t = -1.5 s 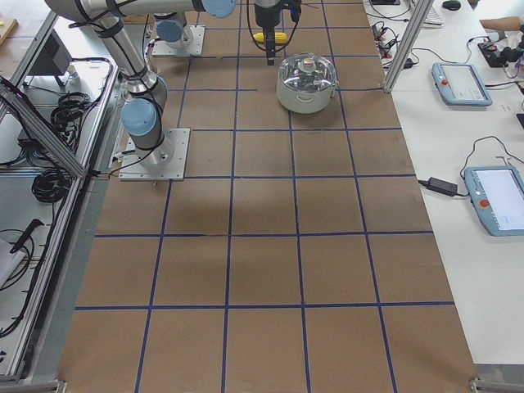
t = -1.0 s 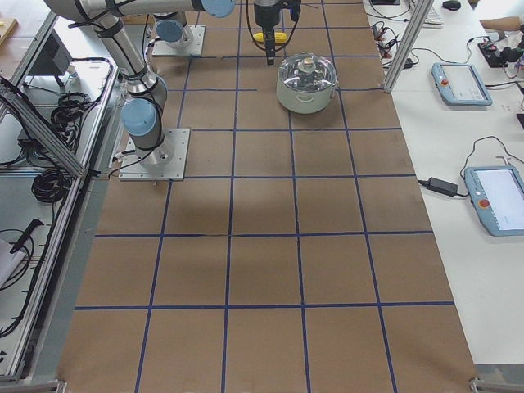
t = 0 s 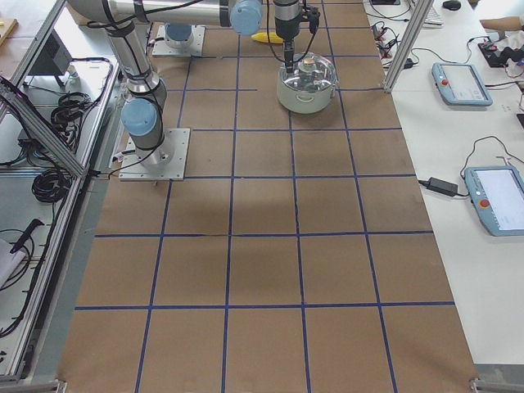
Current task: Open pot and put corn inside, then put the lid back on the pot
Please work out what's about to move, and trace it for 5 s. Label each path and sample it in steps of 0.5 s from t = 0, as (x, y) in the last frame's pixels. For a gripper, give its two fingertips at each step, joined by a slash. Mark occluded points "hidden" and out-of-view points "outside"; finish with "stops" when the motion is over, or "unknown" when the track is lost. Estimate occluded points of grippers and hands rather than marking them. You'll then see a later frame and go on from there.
robot's left gripper: outside outside/(274, 3) (275, 16)/(276, 25) (275, 30)/(276, 38) (274, 35)/(275, 44) (277, 36)/(277, 42) (278, 29)/(278, 32) (279, 4)/(279, 6) outside outside outside
robot's right gripper: (290, 56)/(290, 72) (294, 51)/(294, 67) (300, 54)/(301, 69) (299, 55)/(305, 69) (297, 56)/(303, 70) (301, 56)/(307, 69) (304, 55)/(305, 69) (307, 57)/(306, 71) stops

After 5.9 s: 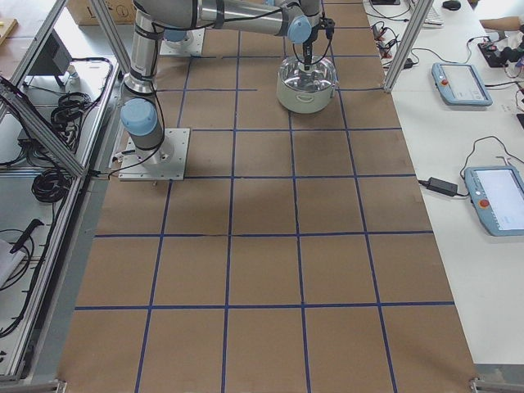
glass pot lid: (307, 72) (311, 71) (314, 69) (308, 70) (292, 72) (277, 74) (279, 73) (279, 74) (278, 75) (279, 75) (290, 72)
yellow corn cob: hidden hidden hidden hidden hidden (309, 43) (309, 72) (309, 82) stops
robot's left gripper: outside outside outside (287, 3)/(289, 5) (306, 30)/(308, 32) (318, 41)/(321, 43) (317, 44)/(325, 50) (315, 36)/(325, 46) (317, 7)/(318, 18) outside outside
robot's right gripper: (306, 63)/(307, 70) (307, 55)/(307, 62) (311, 50)/(313, 57) (312, 60)/(314, 69) (291, 61)/(293, 70) (276, 61)/(277, 70) (275, 59)/(276, 68) (280, 60)/(282, 68) (276, 63)/(278, 71) (278, 62)/(279, 70) (289, 54)/(289, 62)

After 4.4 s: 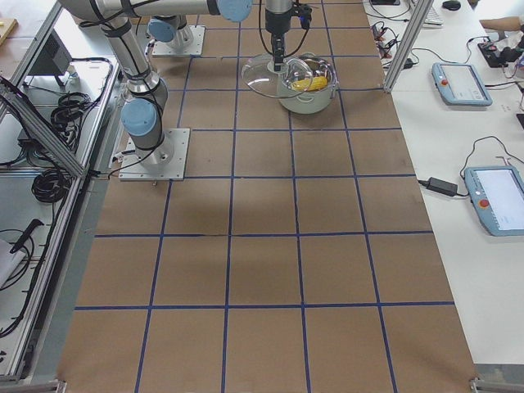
glass pot lid: (277, 75) (288, 72) (298, 70) (300, 71) (301, 71) (302, 72) (303, 72) (305, 71) stops
robot's left gripper: outside/(293, 1) outside stops
robot's right gripper: (277, 62)/(278, 71) (286, 55)/(287, 63) (298, 59)/(299, 67) (303, 63)/(304, 70) (302, 63)/(303, 70) (301, 63)/(302, 71) (301, 63)/(301, 71) (306, 59)/(306, 67) stops

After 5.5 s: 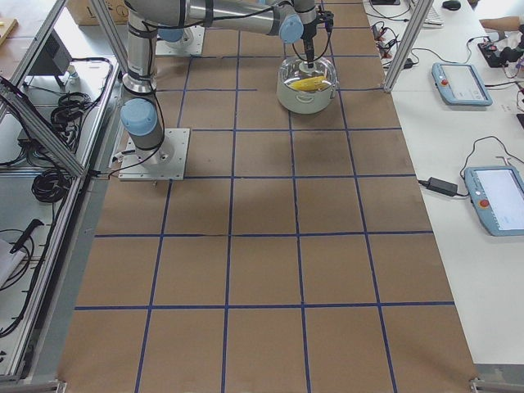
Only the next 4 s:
robot's right gripper: (309, 56)/(311, 68) (306, 57)/(309, 70) (292, 62)/(295, 77) (277, 65)/(277, 80) (271, 59)/(272, 74) (274, 57)/(275, 72) stops

